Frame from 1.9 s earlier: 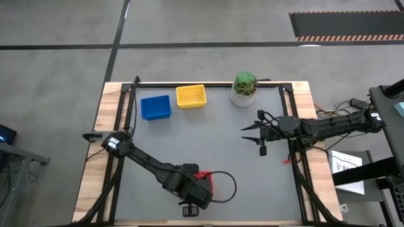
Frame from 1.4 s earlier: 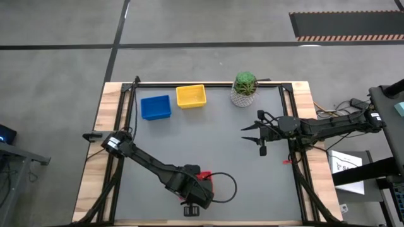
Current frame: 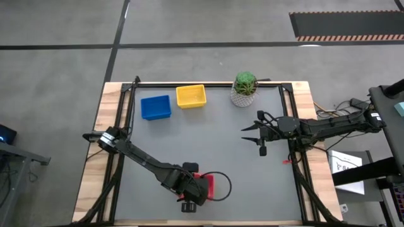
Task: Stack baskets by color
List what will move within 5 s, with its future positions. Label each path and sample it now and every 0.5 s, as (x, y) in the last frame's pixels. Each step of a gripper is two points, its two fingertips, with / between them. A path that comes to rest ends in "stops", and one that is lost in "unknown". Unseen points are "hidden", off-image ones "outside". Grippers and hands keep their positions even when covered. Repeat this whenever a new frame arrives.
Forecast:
red plastic basket: (197, 187) (197, 187) (197, 188) (197, 186) (196, 182) (196, 178) (195, 179) (195, 182) (198, 183) stops
robot's left gripper: (197, 190)/(197, 190) (195, 192)/(195, 194) (199, 191)/(200, 198) (200, 194)/(200, 195) (198, 192)/(198, 192) (199, 182)/(199, 182) (200, 186)/(200, 186) (200, 192)/(200, 192) (203, 195)/(203, 195) stops

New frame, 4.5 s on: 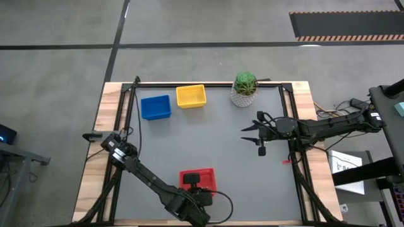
robot's left gripper: (202, 194)/(202, 194) (202, 194)/(202, 195) (201, 185)/(201, 188) (200, 170)/(200, 170) (174, 138)/(174, 139) (164, 135)/(164, 136) (156, 135)/(156, 135) stops
robot's right gripper: (241, 137)/(241, 131) (241, 137)/(241, 131) (241, 138)/(241, 132) (242, 139)/(242, 133) (245, 130)/(245, 125) (251, 126)/(251, 124) (261, 129)/(261, 128) (256, 137)/(255, 136) stops

